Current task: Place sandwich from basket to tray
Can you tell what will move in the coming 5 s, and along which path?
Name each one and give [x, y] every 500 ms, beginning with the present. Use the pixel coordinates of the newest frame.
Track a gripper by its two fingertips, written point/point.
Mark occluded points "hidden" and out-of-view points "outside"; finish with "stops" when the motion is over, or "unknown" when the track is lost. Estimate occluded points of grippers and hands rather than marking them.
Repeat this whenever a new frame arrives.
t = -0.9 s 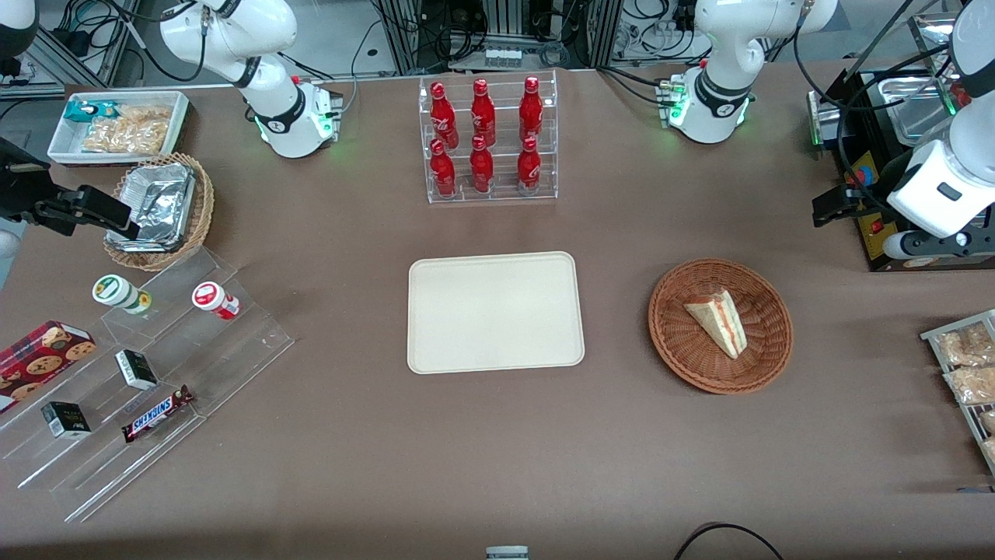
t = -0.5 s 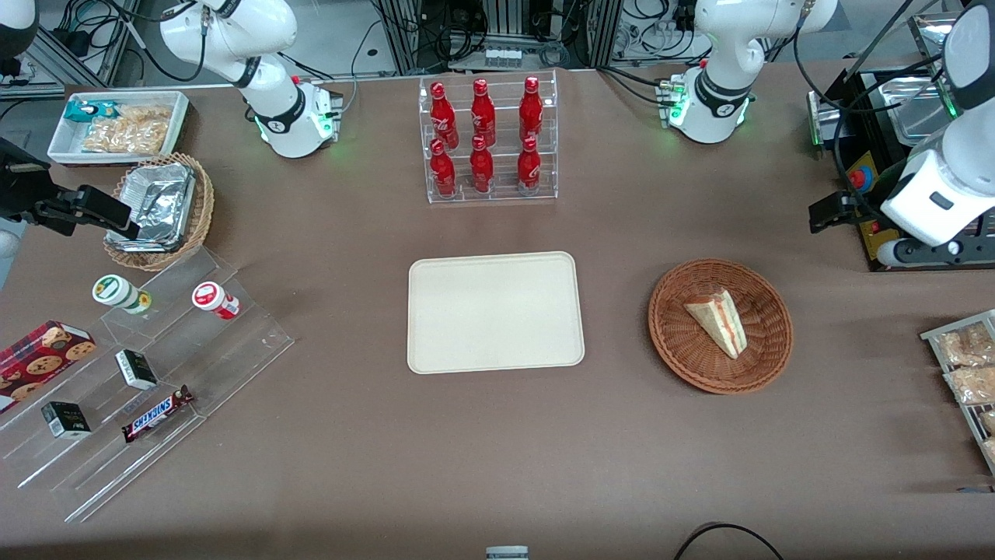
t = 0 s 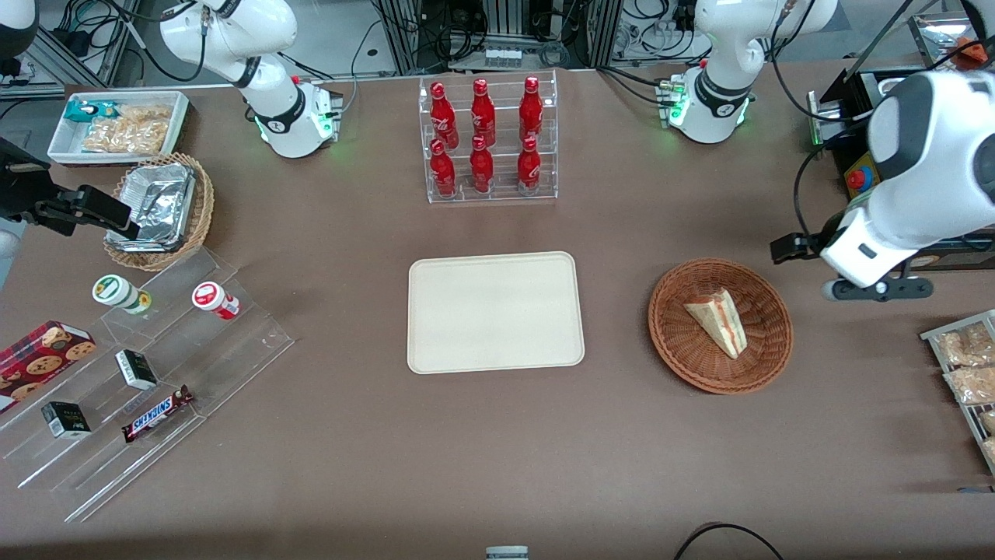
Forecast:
triangular sandwich: [717, 322] [717, 322] [717, 322] [717, 322] [717, 322] [707, 314] [681, 309] [610, 315] [550, 319] [512, 317] [495, 314]
gripper: [776, 259]/[830, 258] [739, 282]/[786, 278] [714, 297]/[753, 278] [708, 315]/[737, 287] [708, 315]/[727, 294] [719, 308]/[727, 300] [687, 287]/[694, 286] [609, 292]/[616, 291] [542, 301]/[548, 300] [503, 298]/[510, 296] [490, 296]/[496, 294]

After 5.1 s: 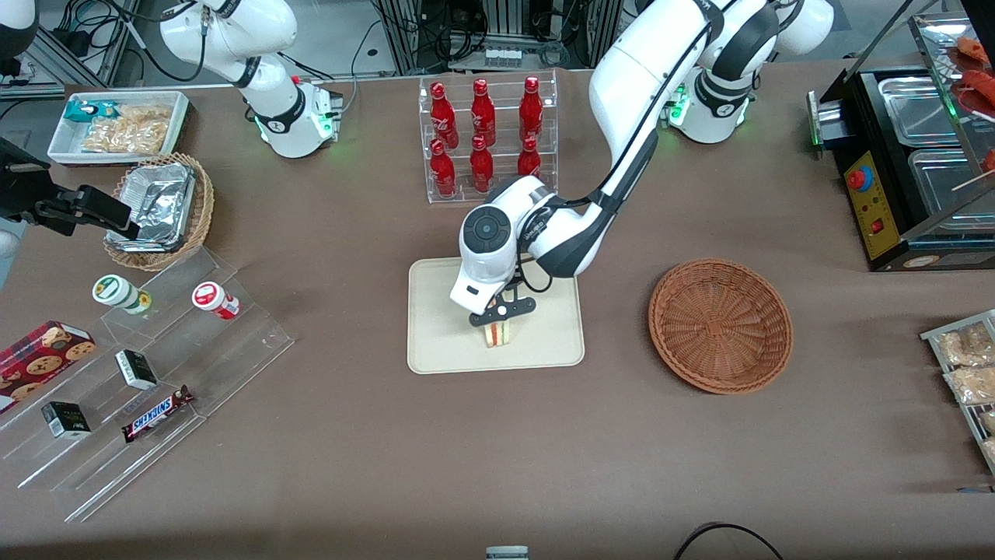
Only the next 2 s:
gripper: [490, 296]/[496, 294] [470, 301]/[500, 293] [487, 297]/[530, 283] [560, 317]/[604, 299] [659, 304]/[708, 294]

